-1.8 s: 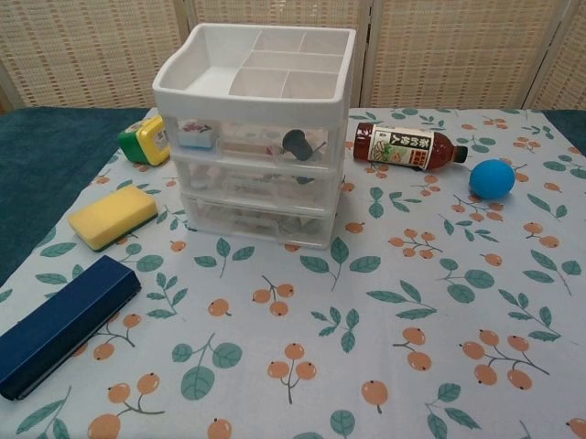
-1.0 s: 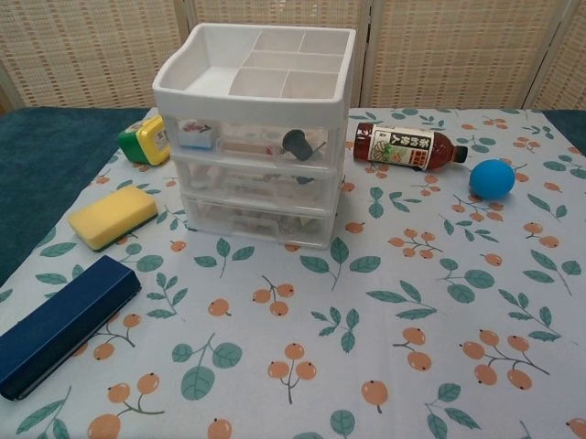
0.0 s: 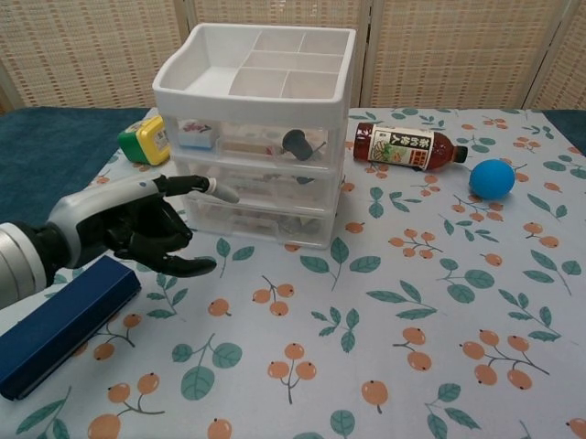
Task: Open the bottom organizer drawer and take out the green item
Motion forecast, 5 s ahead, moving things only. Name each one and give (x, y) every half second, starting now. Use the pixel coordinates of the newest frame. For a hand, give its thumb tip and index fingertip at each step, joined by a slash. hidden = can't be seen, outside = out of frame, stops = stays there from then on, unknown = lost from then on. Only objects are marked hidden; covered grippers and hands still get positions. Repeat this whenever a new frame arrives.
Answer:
robot hand: (214, 264)/(237, 199) (254, 246)/(256, 195) (273, 234)/(264, 194) (278, 223)/(269, 195) (281, 213)/(274, 196) (279, 209)/(275, 197) (277, 217)/(274, 203) (247, 234)/(244, 212) (212, 247)/(213, 215) (181, 241)/(197, 188) (194, 232)/(217, 165)

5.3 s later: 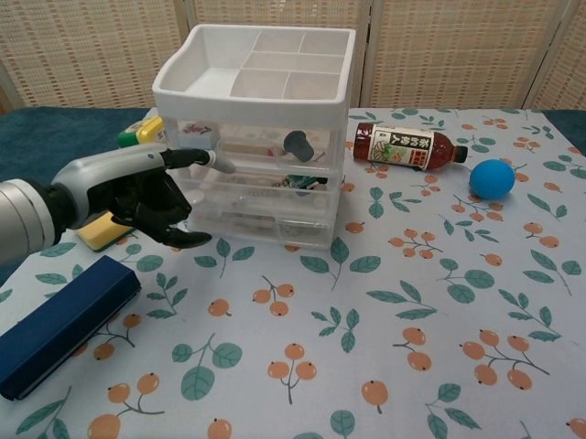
clear plastic drawer: (254, 186) (251, 192) (245, 205) (238, 219) (235, 224) stops
green toy tank: (304, 180) (303, 185) (301, 198) (297, 214) (295, 219) stops
metal bead chain: (261, 191) (259, 196) (255, 211) (249, 228) (245, 235) stops
robot hand: (210, 237)/(233, 170) (219, 247)/(242, 195) (211, 264)/(235, 220) (198, 283)/(226, 237) (192, 277)/(225, 229) (183, 224)/(221, 179) (177, 206)/(226, 166) (185, 221)/(255, 177) (209, 222)/(287, 187) (238, 217)/(310, 198) (245, 225)/(311, 210)

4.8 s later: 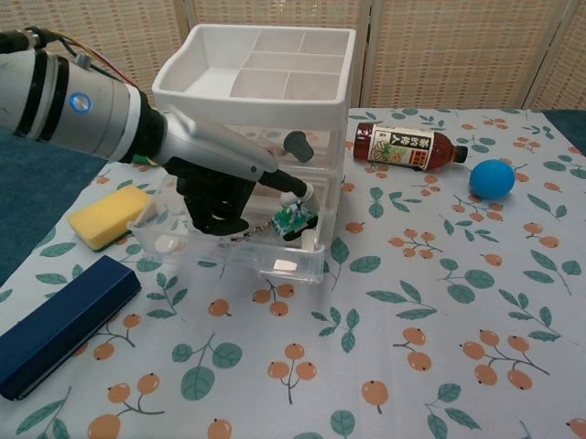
green toy tank: (294, 220) (288, 220) (271, 223) (261, 224) (262, 224) (262, 224) (262, 224) (261, 224) (257, 225) (246, 226) (238, 226)
metal bead chain: (245, 235) (239, 236) (216, 241) (202, 243) (202, 243) (202, 243) (202, 243) (202, 243) (200, 244) (189, 247) (183, 249)
small white ball: (290, 198) (287, 198) (277, 199) (270, 200) (271, 200) (271, 200) (271, 200) (271, 200) hidden hidden hidden
robot hand: (247, 225)/(314, 209) (243, 226)/(306, 211) (224, 217)/(286, 206) (217, 209)/(277, 199) (223, 207)/(284, 194) (215, 214)/(285, 201) (209, 224)/(284, 212) (217, 225)/(288, 214) (221, 226)/(277, 215) (221, 228)/(262, 217) (221, 228)/(251, 216)

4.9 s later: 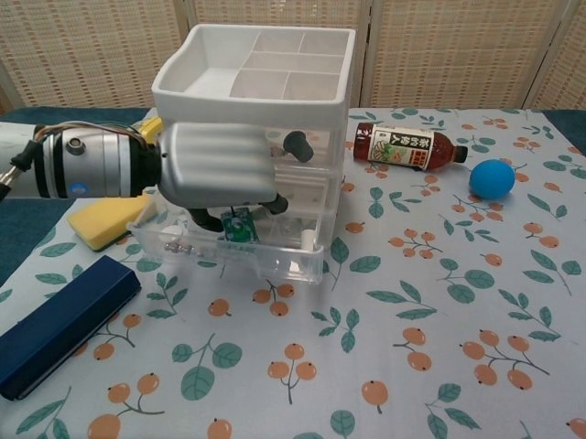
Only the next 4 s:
green toy tank: (240, 226) (233, 228) (231, 226) (222, 205) (179, 175) (93, 170) (72, 202) (70, 240) (70, 270)
robot hand: (223, 228)/(253, 216) (217, 229)/(244, 217) (215, 226)/(240, 212) (205, 207)/(225, 191) (161, 179)/(177, 159) (72, 176)/(89, 153) (54, 209)/(70, 186) (27, 193)/(40, 160) (0, 169)/(11, 126)

